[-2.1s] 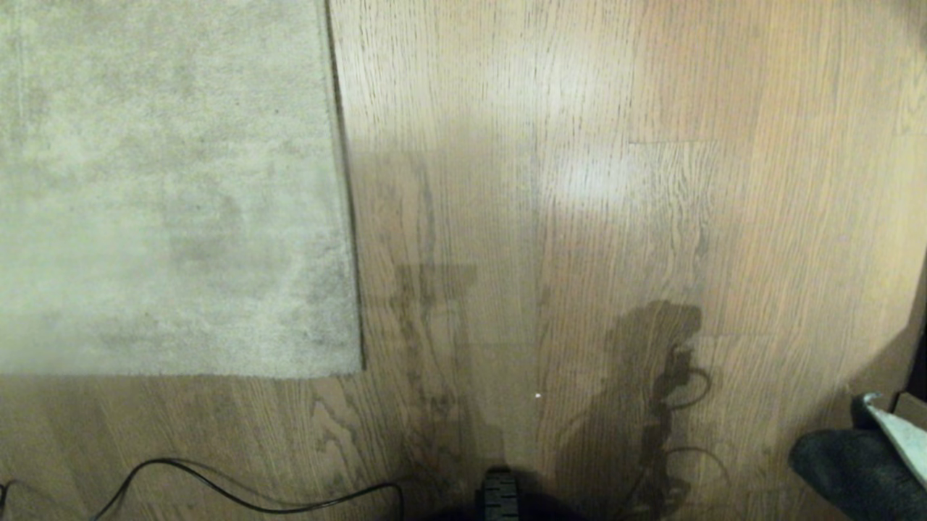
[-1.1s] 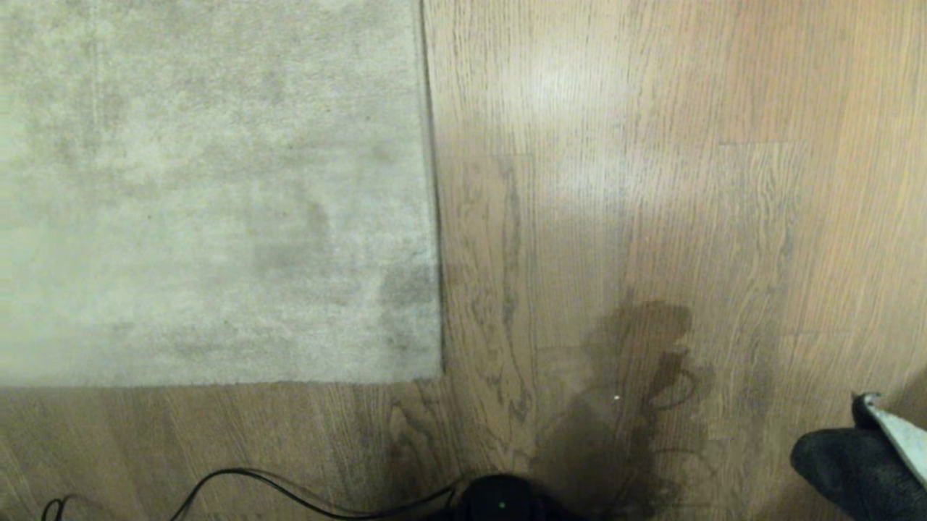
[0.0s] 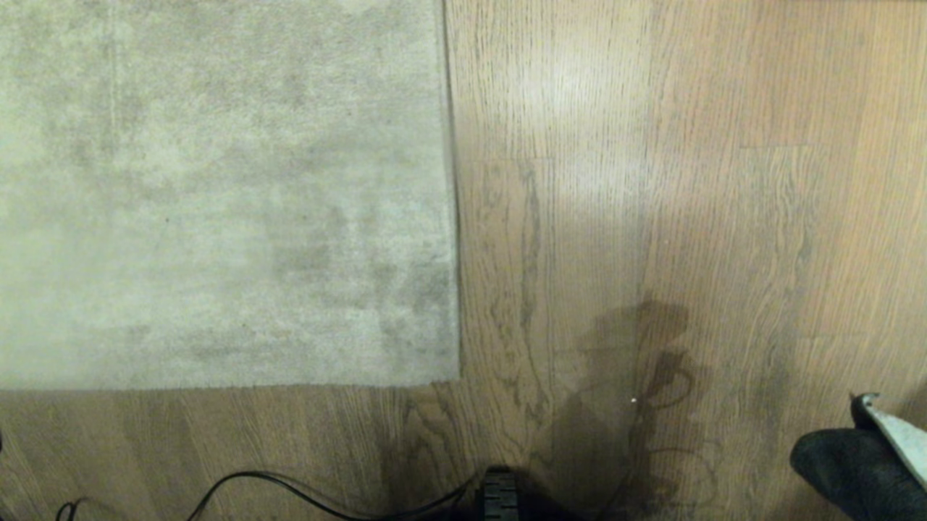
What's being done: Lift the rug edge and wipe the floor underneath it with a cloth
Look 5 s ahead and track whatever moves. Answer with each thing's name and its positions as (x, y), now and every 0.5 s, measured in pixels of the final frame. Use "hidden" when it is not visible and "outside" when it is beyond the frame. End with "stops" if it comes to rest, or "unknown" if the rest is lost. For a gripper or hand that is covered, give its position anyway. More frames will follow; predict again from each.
robot's left gripper: outside outside outside (257, 509) (332, 478) (366, 462) (389, 444) (411, 429) (414, 407) (406, 389) (386, 359)

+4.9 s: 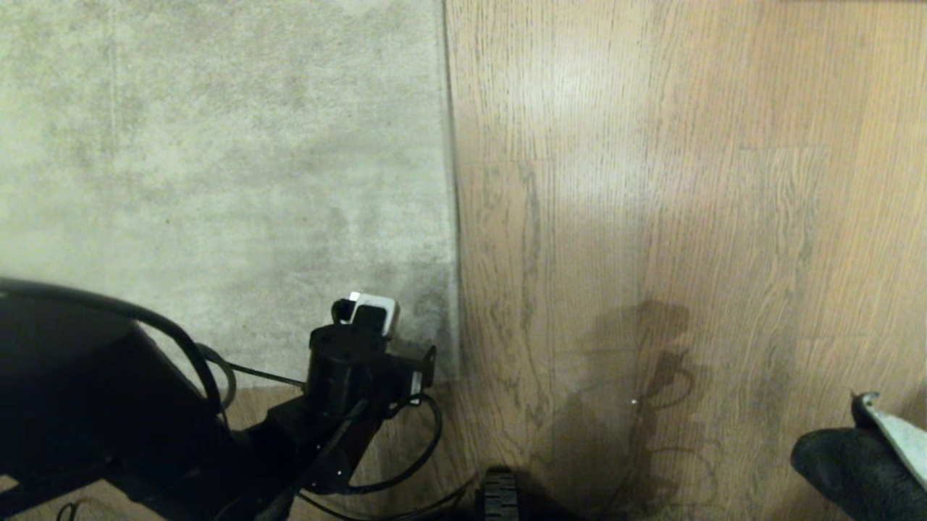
robot's left gripper: (389, 362) (373, 351) (382, 338) (418, 324) (418, 332) (425, 323) (433, 324) (409, 323) (383, 319) (350, 299) (352, 257)

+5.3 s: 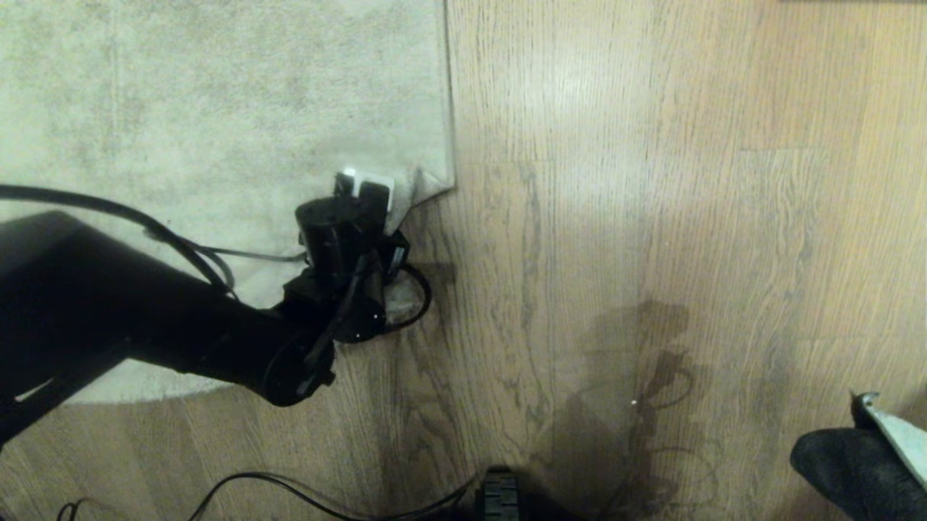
robot's left gripper: (358, 234) (365, 218) (367, 212) (373, 200) (376, 193) (369, 221) (354, 238) (330, 265) (331, 285) (320, 302) (294, 349)

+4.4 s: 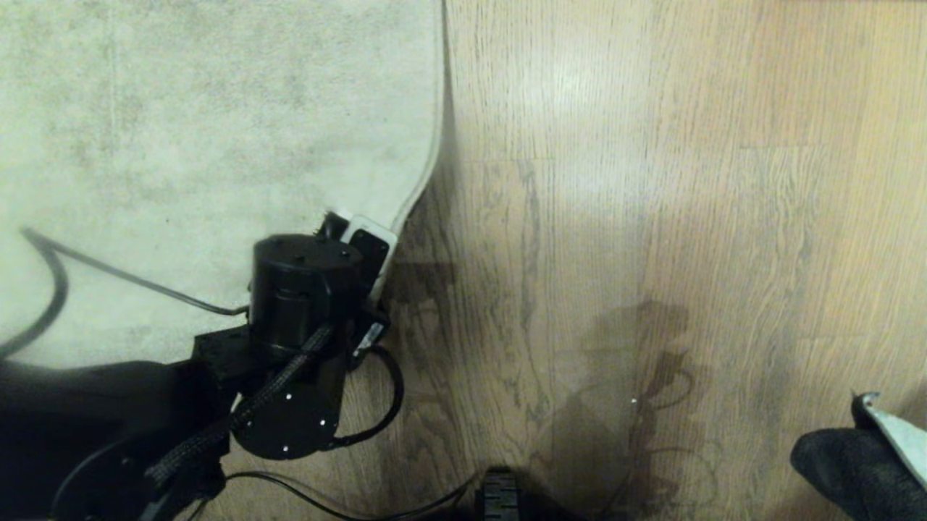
pale gray-green rug: (209, 194) (204, 190) (204, 189) (203, 188) (202, 186) (197, 181) (190, 175) stops
robot's left gripper: (326, 297) (298, 338) (286, 365) (287, 363) (277, 348) (231, 321) (154, 265) (126, 228) (126, 234) (126, 239) (120, 239)

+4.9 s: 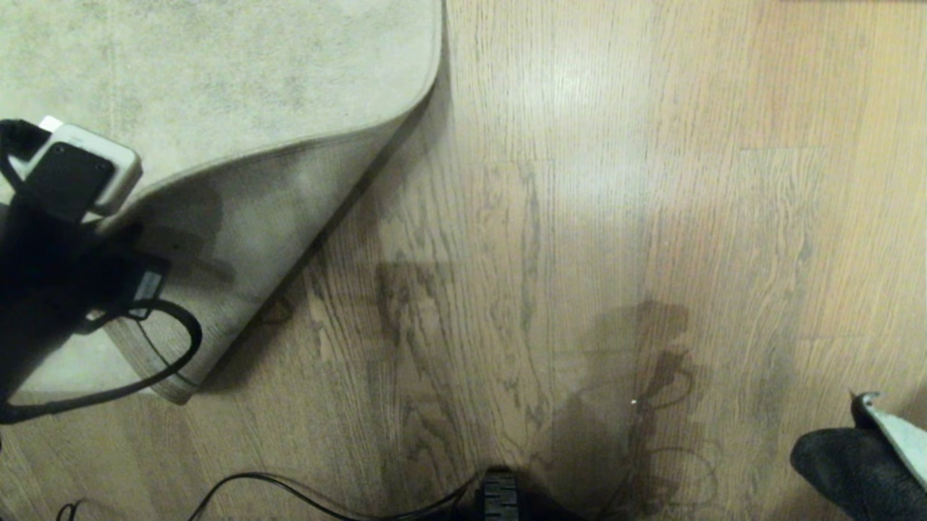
two-tone gray cloth: (885, 465) (885, 465) (885, 465) (885, 465) (883, 458) (874, 391) (795, 345) (685, 316) (551, 310) (449, 316) (396, 340)
robot's left gripper: (119, 235) (123, 245) (120, 246) (114, 255) (118, 256) (121, 259) (125, 257) (133, 256) stops
robot's right gripper: outside outside outside outside outside outside (876, 346) (717, 325) (566, 313) (446, 321) (390, 366)

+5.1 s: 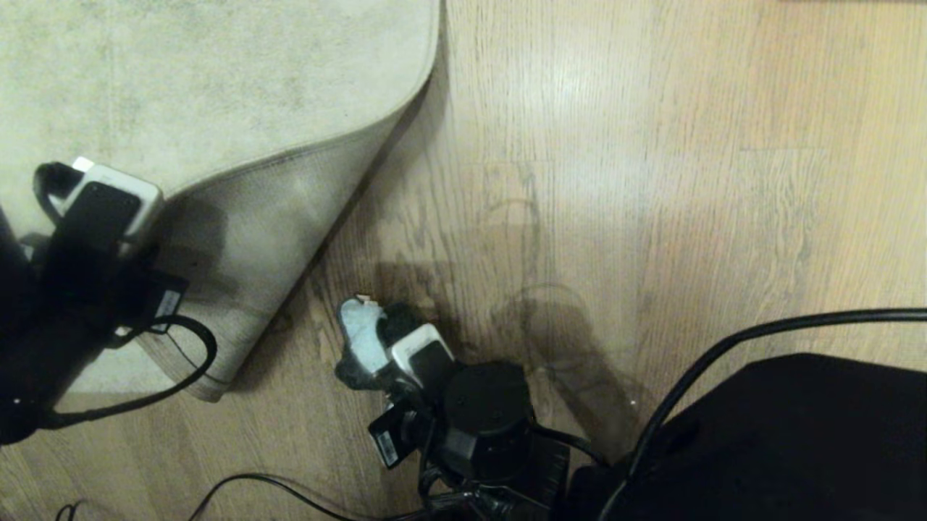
two-tone gray cloth: (382, 346) (359, 355) (351, 374) (359, 366) (374, 348) (403, 343) (434, 340) (420, 338) (390, 337) (360, 336) (342, 338)
robot's left gripper: (137, 259) (139, 262) (139, 266) (140, 272) (145, 272) (147, 275) stops
robot's right gripper: (382, 371) (353, 379) (349, 406) (353, 390) (382, 359) (410, 351) (457, 351) (480, 327) (415, 324) (354, 346) (330, 356)

